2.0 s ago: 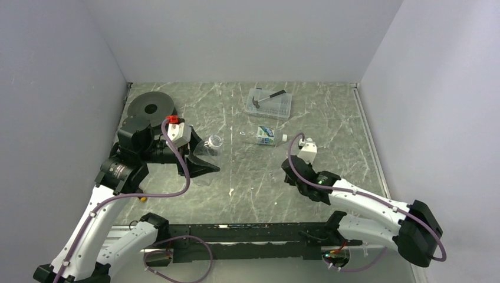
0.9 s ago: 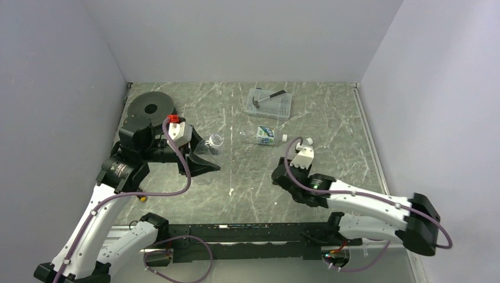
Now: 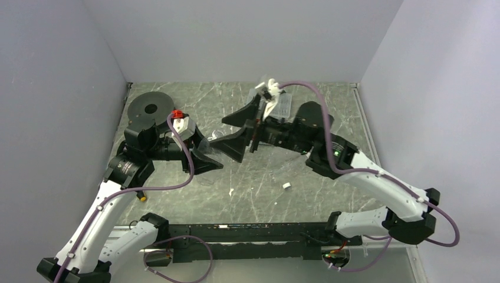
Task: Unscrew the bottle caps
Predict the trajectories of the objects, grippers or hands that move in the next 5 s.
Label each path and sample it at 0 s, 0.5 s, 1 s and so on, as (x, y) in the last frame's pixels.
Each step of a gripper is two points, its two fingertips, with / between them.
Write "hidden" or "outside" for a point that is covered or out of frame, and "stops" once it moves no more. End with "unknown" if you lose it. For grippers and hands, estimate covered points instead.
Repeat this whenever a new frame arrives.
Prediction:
clear unlabelled plastic bottle: (209, 150) (212, 147) (221, 147) (227, 146) stops
robot's left gripper: (223, 153)/(223, 165) (222, 146)/(223, 171) (189, 135)/(207, 153) (188, 141)/(206, 157) (191, 145)/(208, 162) (192, 145)/(209, 162) (192, 144)/(209, 161) (192, 142)/(209, 159) (195, 137)/(211, 156) (199, 137)/(213, 157) (199, 139)/(212, 159)
robot's right gripper: (210, 141)/(222, 119) (209, 132)/(213, 126) (217, 127)/(223, 122) (209, 129)/(214, 125) (208, 129)/(214, 126) (203, 135)/(222, 125) (198, 129)/(219, 118) (200, 124)/(221, 113) (253, 95)/(275, 101) (253, 123)/(270, 137) (249, 128)/(262, 144)

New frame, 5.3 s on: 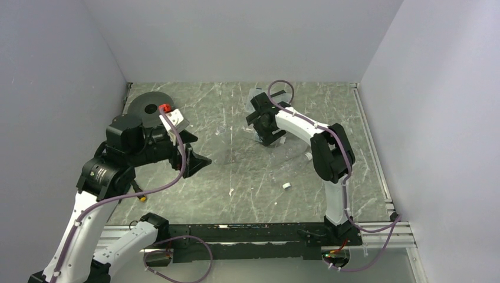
plastic bottle with blue-green label: (263, 135) (265, 133) (266, 133) (269, 131) (272, 131) (273, 131) (273, 132) (269, 127) (263, 120) hidden hidden
clear unlabelled plastic bottle: (226, 145) (226, 145) (226, 145) (226, 145) (226, 145) (226, 145) (226, 145) (226, 145) (226, 145) (222, 139) (219, 132)
robot's left gripper: (197, 139)/(211, 161) (197, 139)/(210, 162) (198, 139)/(211, 161) (200, 140)/(212, 162) (200, 141)/(212, 163) (201, 141)/(212, 164) (201, 143)/(212, 165) (202, 143)/(212, 166) (205, 143)/(216, 162) (207, 122)/(220, 144) (199, 126)/(214, 147)
robot's right gripper: (251, 125)/(263, 143) (265, 122)/(277, 139) (267, 121)/(279, 138) (267, 121)/(278, 138) (275, 121)/(285, 137) (275, 121)/(286, 135) (275, 122)/(288, 136) (277, 124)/(287, 133) (267, 103)/(281, 115) (239, 83)/(260, 94) (239, 90)/(262, 97)

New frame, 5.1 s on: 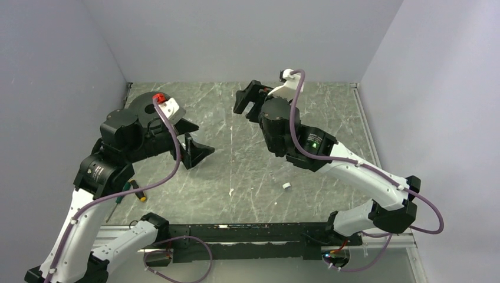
plastic bottle with blue-green label: hidden (152, 161) (129, 161) (132, 161) (147, 153) (166, 139) (165, 132) (164, 126) (165, 124) (169, 122) (181, 121)
clear unlabelled plastic bottle: (218, 131) (204, 106) (210, 97) (210, 95) (209, 95) (208, 94) (208, 94) (208, 94) (206, 97) (199, 100) (201, 102)
robot's left gripper: (198, 127)/(214, 149) (172, 138)/(194, 151) (124, 153)/(148, 156) (122, 153)/(143, 154) (143, 165)/(154, 166) (164, 152)/(172, 153) (163, 144)/(171, 145) (163, 139)/(171, 139) (165, 138)/(172, 136) (166, 135)/(173, 134) (188, 143)/(192, 145)
robot's right gripper: (239, 91)/(262, 97) (234, 104)/(256, 103) (236, 114)/(260, 110) (237, 120)/(261, 116) (237, 121)/(260, 116) (221, 89)/(243, 86) (220, 99)/(237, 94) (221, 81)/(238, 77) (223, 88)/(236, 84) (215, 111)/(225, 107) (213, 115)/(228, 102)

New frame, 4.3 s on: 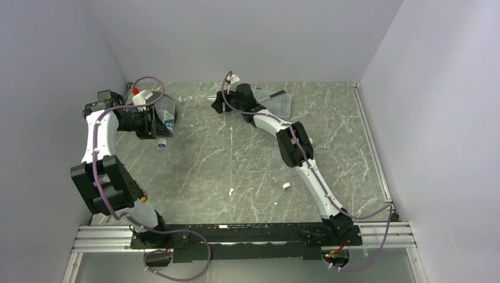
plastic bottle with blue-green label: (165, 123) (177, 122) (188, 120) (187, 118) (186, 119) (207, 101) (214, 108) (201, 136) (193, 148) (196, 148) (201, 150)
robot's left gripper: (165, 136)/(172, 135) (179, 137)/(185, 138) (190, 137)/(193, 144) (193, 135)/(193, 143) (193, 138)/(192, 148) (188, 132)/(193, 156) (179, 124)/(188, 146) (183, 117)/(187, 125) (190, 128)/(192, 137) (191, 132)/(193, 140) (190, 134)/(191, 139)
robot's right gripper: (213, 105)/(223, 101) (214, 116)/(230, 106) (219, 120)/(229, 110) (208, 122)/(207, 116) (185, 120)/(184, 115) (202, 99)/(205, 97) (208, 109)/(212, 110) (196, 135)/(202, 138) (186, 142)/(192, 145) (185, 150)/(192, 153) (183, 147)/(190, 150)

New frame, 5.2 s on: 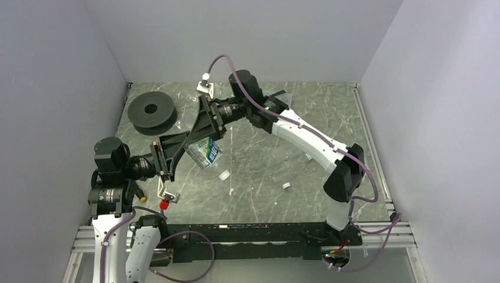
plastic bottle with blue-green label: (203, 150) (196, 131) (190, 115) (190, 114) (190, 114) (189, 113) (187, 113) (186, 112) (187, 116) (187, 120) (187, 125)
robot's left gripper: (190, 135)/(191, 141) (178, 119)/(183, 133) (175, 118)/(185, 131) (176, 119)/(186, 131) (177, 117)/(194, 139) (185, 117)/(197, 138) (189, 122)/(195, 135) (191, 121)/(195, 132) (191, 123)/(195, 135) (191, 124)/(196, 136) (191, 118)/(198, 136)
robot's right gripper: (188, 140)/(195, 144) (229, 110)/(241, 105) (207, 117)/(226, 101) (196, 97)/(213, 87) (193, 97)/(199, 93) (187, 107)/(193, 102) (186, 106)/(195, 100) (185, 94)/(202, 83) (176, 92)/(193, 84) (180, 96)/(188, 91) (180, 99)/(188, 94)

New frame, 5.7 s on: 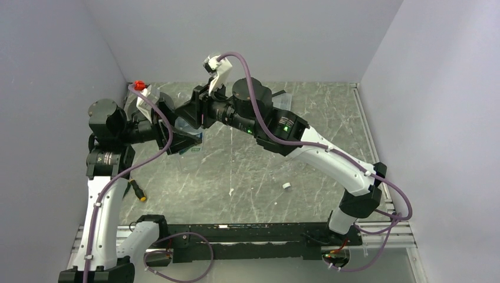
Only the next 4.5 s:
plastic bottle with blue-green label: (188, 131) (188, 131) (188, 127) (188, 127) (188, 127) (190, 132) (191, 133) (191, 130) (184, 120) (182, 117)
robot's left gripper: (199, 127)/(202, 140) (200, 130)/(203, 143) (198, 124)/(202, 137) (197, 123)/(202, 136) (197, 123)/(202, 136) (200, 123)/(203, 137) (204, 135)/(202, 150) (202, 128)/(204, 143) (189, 113)/(199, 128) (188, 112)/(198, 126)
robot's right gripper: (176, 110)/(184, 104) (179, 109)/(195, 99) (183, 100)/(197, 93) (179, 101)/(190, 96) (178, 103)/(185, 99) (179, 105)/(185, 100) (193, 121)/(193, 113) (188, 105)/(203, 89) (187, 96)/(207, 88) (185, 98)/(196, 94)

